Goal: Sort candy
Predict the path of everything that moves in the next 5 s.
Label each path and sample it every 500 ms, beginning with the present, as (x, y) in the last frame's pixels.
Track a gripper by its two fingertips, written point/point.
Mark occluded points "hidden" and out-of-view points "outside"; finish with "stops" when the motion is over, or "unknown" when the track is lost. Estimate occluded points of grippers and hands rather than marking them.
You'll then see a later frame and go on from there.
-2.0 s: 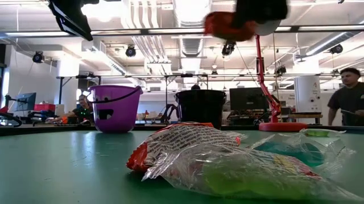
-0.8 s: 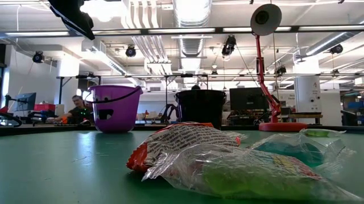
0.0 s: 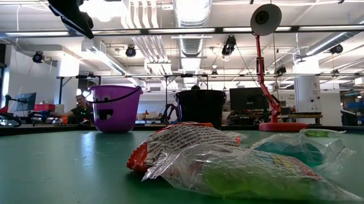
robot's left gripper: (91, 37)/(88, 31) (59, 34)/(55, 24) outside outside outside outside outside outside outside outside outside
robot's right gripper: outside (345, 12)/(355, 15) (292, 36)/(299, 37) (289, 38)/(296, 39) (290, 38)/(294, 39) (281, 31)/(290, 33) (275, 25)/(284, 28) (274, 24)/(283, 28) (280, 21)/(290, 26) outside/(225, 1) outside

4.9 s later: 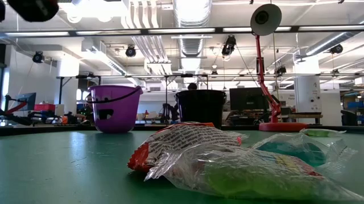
robot's left gripper: outside outside outside (123, 4)/(123, 3) (131, 15)/(131, 14) (132, 17)/(132, 16) (133, 16)/(133, 15) (129, 13)/(128, 7) outside outside outside
robot's right gripper: outside outside outside/(165, 3) outside outside/(139, 5) outside/(137, 3) (132, 2)/(133, 2) (134, 0)/(134, 0) (148, 2)/(148, 2) (251, 15)/(251, 15) outside

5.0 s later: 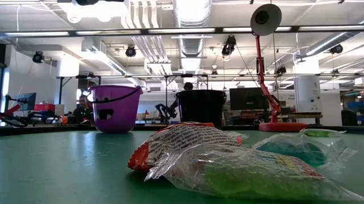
red candy packet with white label: (183, 146) (183, 146) (183, 146) (183, 146) (183, 146) (183, 146) (183, 146) (183, 146) (181, 142) (175, 130) hidden
green gummy in clear wrapper: (248, 175) (248, 175) (248, 175) (248, 175) (248, 175) (248, 175) (248, 175) (248, 175) (244, 174) (234, 171) (230, 170)
robot's left gripper: outside outside outside (132, 6)/outside outside (177, 14)/(180, 3) (195, 25)/(197, 12) (189, 67)/(189, 53) (180, 138)/(177, 140) (175, 151)/(172, 155) (175, 78)/(175, 77)

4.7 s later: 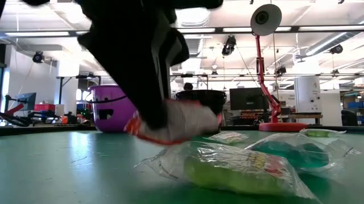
red candy packet with white label: (173, 121) hidden hidden hidden hidden hidden hidden hidden hidden hidden (290, 12)
robot's left gripper: (163, 128)/(162, 128) (191, 18)/(191, 18) outside outside outside outside outside outside outside outside (157, 12)/(152, 7)
robot's right gripper: outside outside (298, 11)/(302, 16) outside outside outside outside outside outside outside (307, 1)/(307, 1)

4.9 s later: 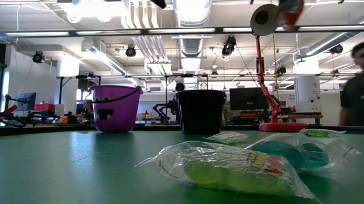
robot's left gripper: (164, 8)/(160, 2) (153, 15)/(148, 10) (152, 15)/(147, 11) (137, 23)/(131, 19) (107, 42)/(98, 38) (138, 42)/(128, 33) (171, 40)/(166, 27) (238, 27)/(235, 5) (262, 75)/(265, 58) (261, 122)/(266, 114) (284, 134)/(297, 126)
robot's right gripper: (282, 4)/(283, 4) outside outside outside outside outside outside outside outside outside outside

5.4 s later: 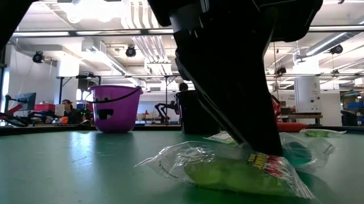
teal gummy in clear wrapper: (285, 151) (282, 145) (249, 59) (214, 5) (187, 1) (174, 4) (165, 7) (158, 7) (157, 2) (160, 1) (162, 1)
robot's left gripper: (262, 161)/(271, 160) (265, 153)/(266, 153) (228, 51)/(228, 51) (204, 13)/(204, 13) (182, 4)/(182, 4) (173, 5)/(173, 5) (163, 8)/(163, 8) (156, 8)/(156, 8) (157, 1)/(157, 1) outside outside
robot's right gripper: outside outside outside outside outside outside/(235, 3) outside outside outside outside/(173, 1) outside/(163, 4)

